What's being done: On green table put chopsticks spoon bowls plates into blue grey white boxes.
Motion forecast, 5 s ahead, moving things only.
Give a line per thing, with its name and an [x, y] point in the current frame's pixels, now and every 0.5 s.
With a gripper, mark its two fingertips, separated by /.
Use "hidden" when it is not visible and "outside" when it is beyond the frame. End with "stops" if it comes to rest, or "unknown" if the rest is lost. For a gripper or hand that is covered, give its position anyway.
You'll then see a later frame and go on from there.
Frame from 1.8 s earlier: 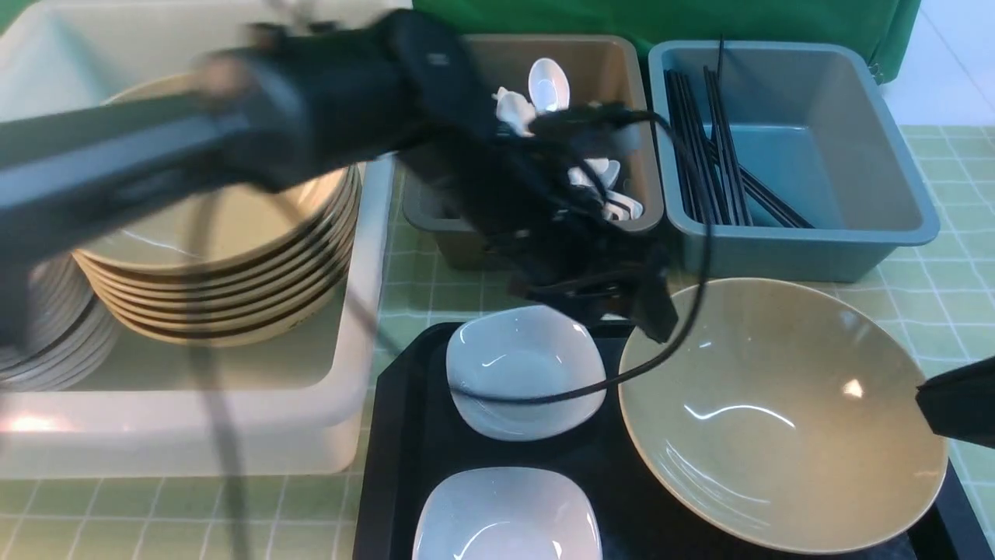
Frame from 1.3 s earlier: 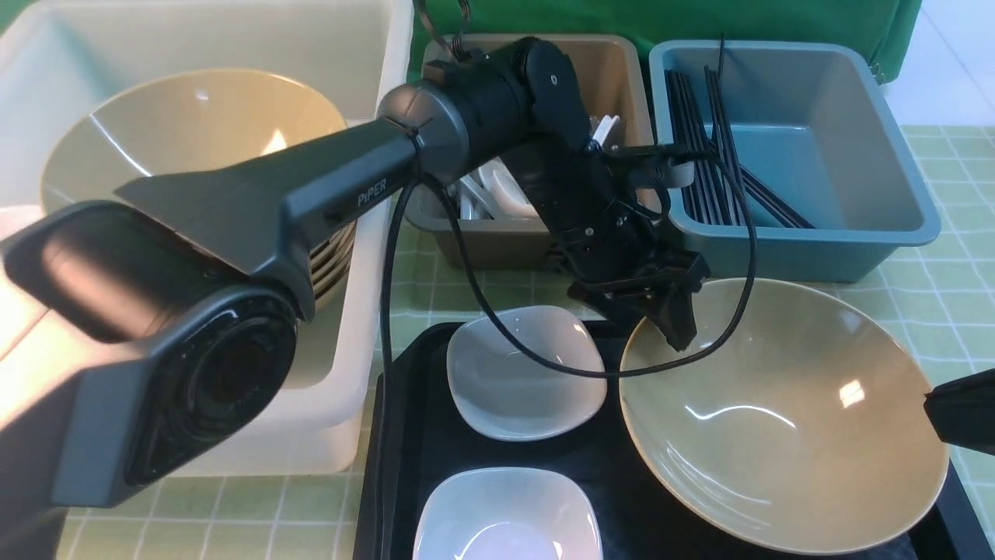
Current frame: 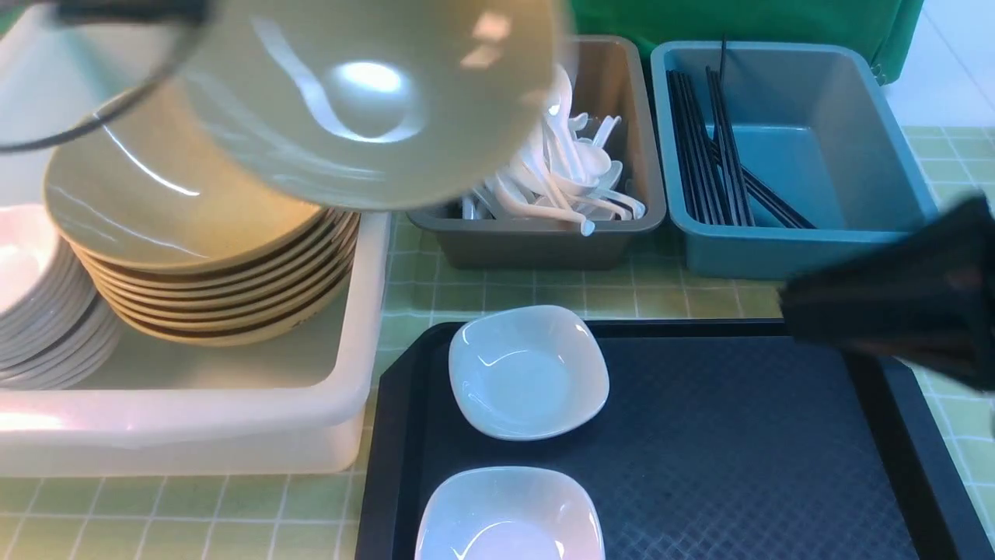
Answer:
large tan bowl: [370, 65] [183, 93] [183, 149] [187, 159] stops
small white square dish: [527, 372] [527, 372] [527, 372] [527, 372] [527, 372] [527, 372] [527, 372] [527, 372] [599, 397] [688, 428] [744, 449]
robot's left gripper: [213, 18]/[215, 17] [55, 119]/[57, 118] [53, 157]/[62, 147] [50, 211]/[114, 165] [32, 152]/[130, 124] [404, 386]/[464, 418] [429, 363]/[456, 398] [422, 388]/[443, 418] [422, 388]/[442, 419] [461, 352]/[484, 378] [512, 343]/[569, 379]
robot's right gripper: [803, 254]/[807, 247] [694, 221]/[697, 216] [694, 231]/[697, 225] [693, 233]/[697, 226] [696, 259]/[700, 252] [732, 302]/[739, 293] [615, 367]/[652, 363] [583, 368]/[616, 374] [654, 354]/[658, 354] [802, 441]/[807, 441] [798, 425]/[840, 428]

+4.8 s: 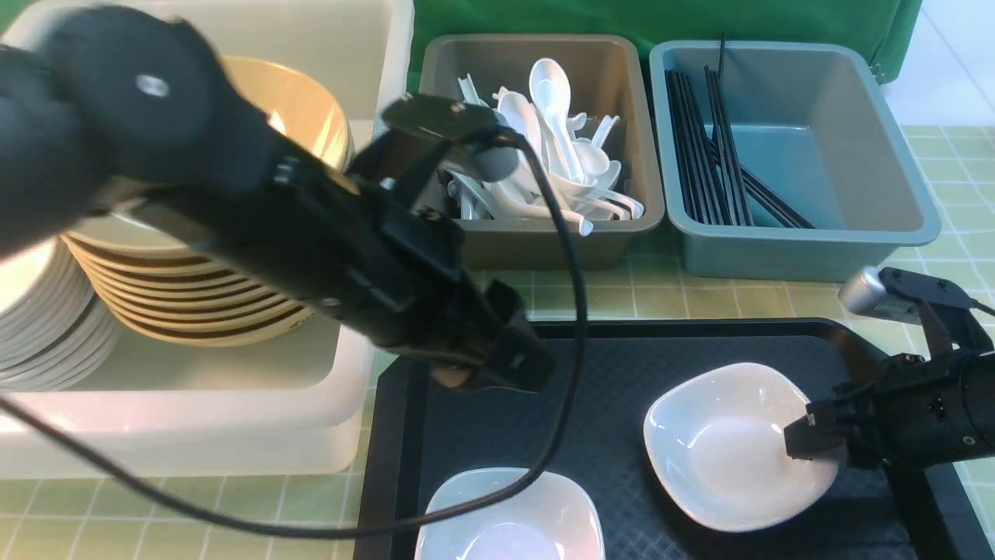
small white square dish: [742, 446] [748, 453] [748, 453] [743, 440] [638, 350] [195, 156] hidden [0, 215] [0, 235] [0, 250] [1, 254]
robot's left gripper: [502, 350]/[539, 378] [561, 350]/[625, 389] [636, 356]/[701, 396] [688, 413]/[716, 432] [673, 275]/[675, 276] [170, 15]/[172, 14] outside outside outside outside outside
robot's right gripper: [805, 426]/[824, 428] [829, 390]/[887, 387] [919, 405]/[984, 376] [937, 437]/outside [924, 414]/[986, 369] [810, 302]/[852, 221] [697, 338]/[726, 249] [694, 338]/[720, 242] [694, 337]/[719, 239] [694, 337]/[719, 239] [696, 351]/[719, 252]

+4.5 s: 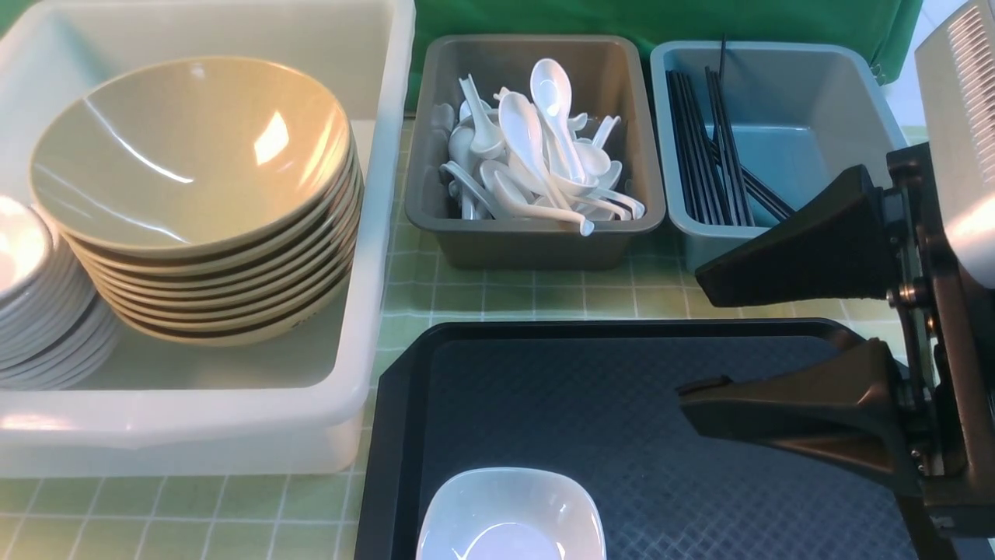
small white square dish: [510, 535] [510, 535] [510, 535] [510, 535] [510, 535] [509, 540] [529, 467] [387, 183] [0, 81] [0, 172] [0, 233]
robot's left gripper: outside outside outside [330, 313]/[386, 353] [490, 383]/[499, 429] [511, 468]/[511, 508] [537, 491]/[537, 493] [362, 97]/[363, 97] outside outside outside
robot's right gripper: [694, 337]/[719, 239] [696, 351]/[719, 252] [698, 363]/[719, 262] [732, 465]/[730, 346] [786, 483]/[783, 355] [797, 483]/[794, 354] [784, 435]/[792, 313] [764, 426]/[768, 299] [690, 298]/[698, 255] [695, 223]/[696, 219] [697, 230]/[698, 225]

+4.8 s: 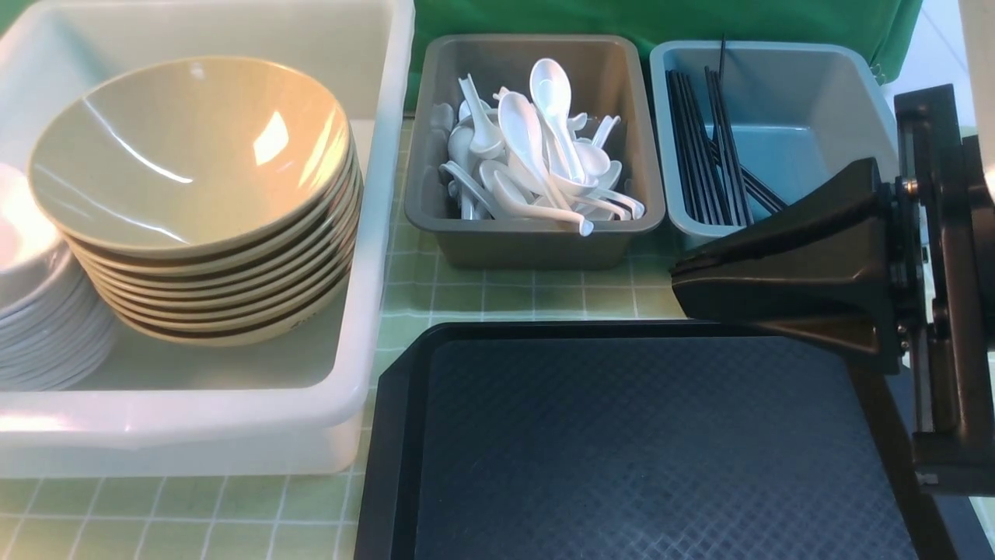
small white square dish: [0, 227] [0, 242] [0, 250] stops
robot's left gripper: outside outside outside/[41, 87] [198, 271]/[204, 274] [187, 458]/[187, 459] [187, 489]/[187, 489] [52, 436]/[52, 436] [67, 498]/[67, 498] stops
robot's right gripper: [696, 226]/[698, 221] [697, 230]/[699, 225] [777, 179]/[781, 174] outside outside outside outside outside outside outside outside

